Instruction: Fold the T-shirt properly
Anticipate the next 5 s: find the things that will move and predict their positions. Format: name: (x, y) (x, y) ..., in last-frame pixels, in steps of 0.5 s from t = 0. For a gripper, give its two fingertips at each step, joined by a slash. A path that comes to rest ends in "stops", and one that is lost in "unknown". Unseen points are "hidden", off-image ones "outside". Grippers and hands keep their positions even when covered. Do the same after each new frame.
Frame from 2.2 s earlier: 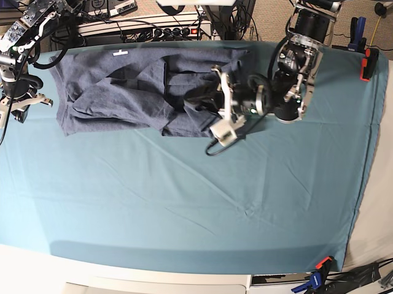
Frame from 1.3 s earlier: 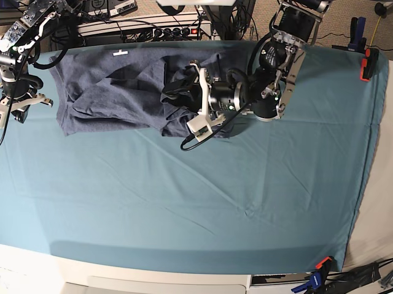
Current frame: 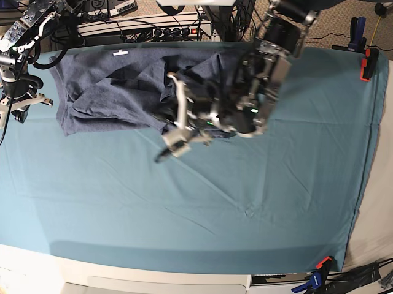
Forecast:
robot's left gripper: (157, 116)/(156, 115) (211, 126)/(210, 125) (196, 110)/(195, 109) (161, 89)/(161, 88) (162, 120)/(161, 119) (217, 144)/(216, 144) (232, 124)/(231, 123) (225, 106)/(224, 105) (205, 96)/(204, 95) (207, 97)/(207, 96) (190, 97)/(189, 97)

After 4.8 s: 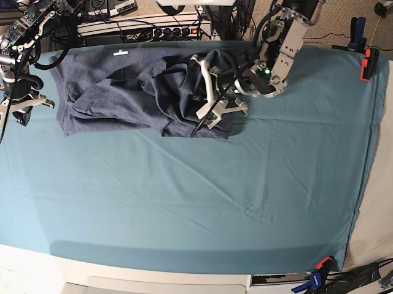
robot's left gripper: (195, 98)/(194, 98) (175, 82)/(174, 81) (149, 116)/(148, 115) (183, 128)/(182, 127) (187, 95)/(186, 95) (168, 108)/(168, 107) (157, 125)/(156, 124) (150, 113)/(150, 113) (146, 138)/(145, 138) (240, 165)/(239, 165) (323, 193)/(322, 192)
robot's right gripper: (31, 119)/(31, 119) (31, 119)/(31, 119) (31, 119)/(31, 119) (31, 119)/(31, 119) (31, 119)/(31, 119) (32, 120)/(32, 120) (32, 120)/(32, 120) (37, 119)/(36, 119) (37, 120)/(36, 119) (45, 120)/(28, 115) (64, 106)/(50, 103)

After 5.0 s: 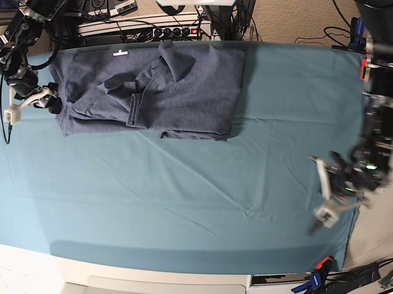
dark blue T-shirt: (151, 90) (151, 90) (152, 90) (154, 90) (155, 90) (165, 90) (175, 90) (188, 89) (190, 90) (192, 91) (194, 92)
robot's left gripper: (323, 193)/(322, 192) (365, 194)/(364, 194) (363, 179)/(362, 179) (363, 180)/(362, 180) (365, 180)/(364, 180) (386, 188)/(385, 187) outside outside outside outside outside
robot's right gripper: (64, 106)/(50, 103) (71, 95)/(59, 90) (82, 98)/(73, 93) (99, 97)/(90, 95) (101, 92)/(99, 91) (124, 89)/(123, 89) (138, 98)/(136, 99) (192, 83)/(189, 85) (182, 97)/(179, 98) (187, 100)/(174, 106) (210, 92)/(197, 99)

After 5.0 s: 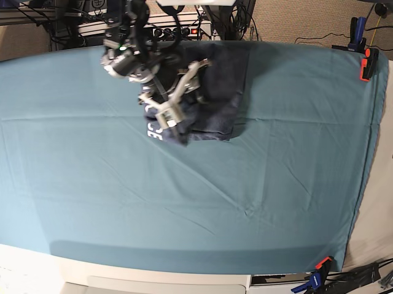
robot's left gripper: outside outside outside outside outside outside outside (388, 157)/(387, 156) (340, 102)/(339, 102) (302, 86)/(302, 85) (254, 40)/(254, 39)
robot's right gripper: (210, 92)/(197, 99) (214, 104)/(199, 111) (233, 108)/(218, 117) (205, 121)/(189, 129) (125, 103)/(125, 103) (169, 77)/(168, 77) (217, 57)/(217, 57) (157, 137)/(156, 137) (155, 163)/(155, 163) (151, 189)/(151, 189) (152, 185)/(151, 185)

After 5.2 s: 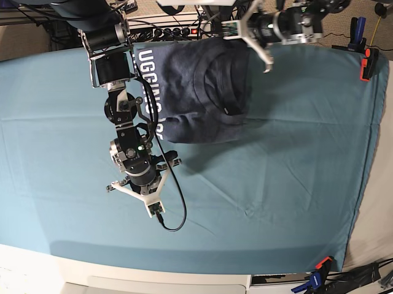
dark blue T-shirt: (194, 91) (194, 92) (194, 94) (194, 94) (194, 98) (197, 101) (207, 102) (216, 97) (220, 92) (220, 92) (215, 94)
robot's left gripper: (235, 38)/(235, 37) (211, 44)/(211, 43) (214, 63)/(213, 62) (213, 61)/(213, 60) (214, 81)/(214, 80) (240, 107)/(240, 106) (247, 115)/(247, 114) (255, 135)/(255, 134) (284, 149)/(284, 148) (299, 113)/(298, 112) (254, 97)/(253, 96)
robot's right gripper: (153, 185)/(153, 185) (153, 169)/(153, 169) (155, 166)/(155, 166) (157, 159)/(156, 159) (161, 151)/(160, 152) (166, 145)/(165, 145) (168, 133)/(167, 134) (173, 114)/(172, 114) (160, 107)/(159, 107) stops

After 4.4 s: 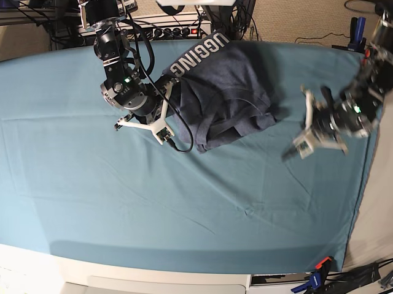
dark blue T-shirt: (220, 92) (216, 93) (212, 95) (210, 95) (211, 93) (213, 94) (216, 94) stops
robot's left gripper: (304, 131)/(304, 130) (262, 94)/(261, 94) (248, 115)/(247, 114) (246, 122)/(245, 121) (247, 122)/(246, 121) (252, 131)/(252, 130) (253, 134)/(253, 133) (295, 148)/(295, 147) (304, 150)/(303, 149) stops
robot's right gripper: (158, 107)/(158, 107) (158, 107)/(158, 108) (159, 101)/(159, 102) (161, 94)/(161, 94) (163, 65)/(163, 66) (170, 59)/(169, 60) (159, 63)/(158, 63) (136, 98)/(135, 99) (195, 75)/(194, 75) (170, 97)/(170, 97) (131, 120)/(130, 120)

